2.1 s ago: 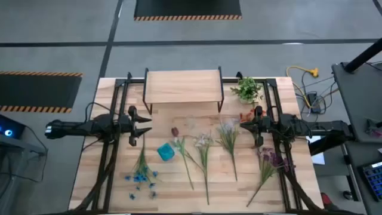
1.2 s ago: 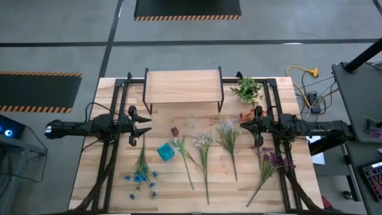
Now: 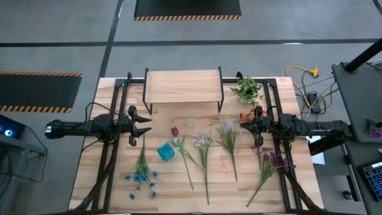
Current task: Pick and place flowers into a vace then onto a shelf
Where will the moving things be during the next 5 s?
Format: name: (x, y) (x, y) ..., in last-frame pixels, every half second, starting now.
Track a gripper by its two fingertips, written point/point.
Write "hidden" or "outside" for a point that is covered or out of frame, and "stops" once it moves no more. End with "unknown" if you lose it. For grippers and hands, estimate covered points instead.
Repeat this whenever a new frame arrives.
robot's right gripper: (240, 125)/(240, 125) (240, 125)/(240, 125) (240, 125)/(240, 125) (240, 125)/(240, 125) (240, 125)/(240, 125) (240, 125)/(240, 125) (242, 122)/(242, 122) (240, 113)/(240, 109) (232, 115)/(234, 109) (230, 123)/(233, 119) (228, 143)/(232, 140)

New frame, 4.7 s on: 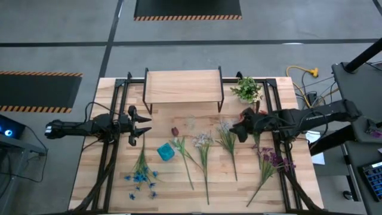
pale blue flower bunch: (229, 141) (229, 141) (229, 141) (229, 141) (229, 141) (229, 141) (229, 140) (230, 137) (232, 130) (230, 119) (228, 106)
white flower bunch: (203, 158) (203, 158) (203, 158) (203, 158) (203, 158) (203, 158) (203, 158) (204, 158) (206, 157) (207, 154) (207, 148)
robot's right gripper: (229, 131)/(232, 128) (228, 147)/(232, 144) (226, 153)/(232, 149) (230, 154)/(235, 151) (228, 153)/(234, 150) (230, 153)/(235, 150) (232, 151)/(233, 150) (233, 148)/(233, 148) (236, 141)/(237, 141) (235, 130)/(236, 130) (229, 119)/(229, 119)

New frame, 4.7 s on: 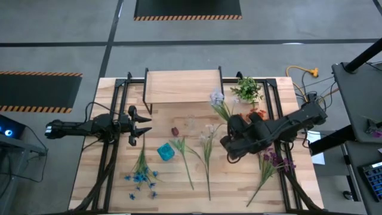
pale blue flower bunch: (229, 115) (228, 100) (227, 85) (225, 75) (219, 85) (215, 94) (207, 100) (198, 103) (190, 98) (183, 101) (183, 102)
white flower bunch: (207, 152) (208, 146) (209, 139) (210, 136) (211, 143) stops
robot's right gripper: (233, 126)/(233, 126) (229, 112)/(229, 112) (232, 101)/(232, 101) (234, 98)/(234, 98) (229, 104)/(230, 104) (226, 110)/(226, 110) (212, 113)/(212, 113) (200, 106)/(200, 105) (189, 105)/(189, 105) (185, 107)/(185, 107) (186, 110)/(186, 109)

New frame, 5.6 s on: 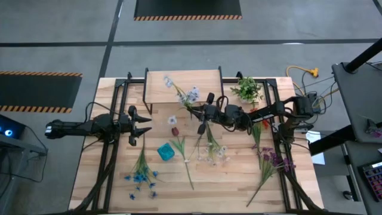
pale blue flower bunch: (186, 101) (185, 101) (184, 103) (184, 105) (183, 106) (181, 107) (180, 112) (183, 114) stops
robot's right gripper: (188, 108)/(188, 108) (186, 108)/(186, 108) (186, 111)/(186, 111) (185, 113)/(185, 113) (185, 113)/(185, 113) (185, 115)/(186, 112) (184, 119)/(187, 112) (190, 121)/(192, 112) (202, 123)/(204, 114) (215, 125)/(218, 118) (218, 138)/(222, 130)

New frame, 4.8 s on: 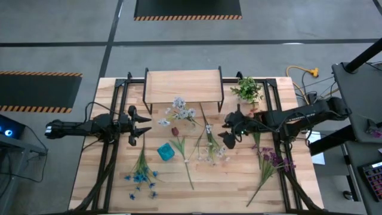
robot's right gripper: (218, 135)/(222, 128) (218, 136)/(220, 127) (217, 151)/(217, 141) (227, 163)/(230, 158) (242, 176)/(249, 175) (252, 186)/(261, 186) (255, 183)/(265, 182) (256, 185)/(265, 184) (258, 184)/(267, 184) (256, 183)/(265, 183) (257, 189)/(260, 189)

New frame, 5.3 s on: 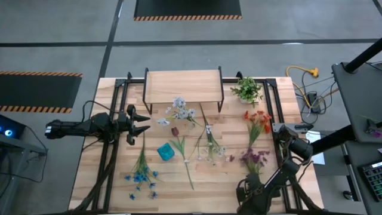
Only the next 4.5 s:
purple flower bunch: (253, 168) (246, 161) (238, 152) (230, 140) (237, 122) (246, 103) (236, 107) (228, 111) (233, 110) (235, 109)
robot's right gripper: (259, 190)/(259, 190) (252, 180)/(253, 180) (246, 174)/(246, 174) (240, 159)/(240, 159) (243, 136)/(243, 135) (245, 119)/(245, 119) (238, 124)/(238, 124) (237, 126)/(238, 126) (233, 121)/(233, 121) (227, 113)/(227, 113)

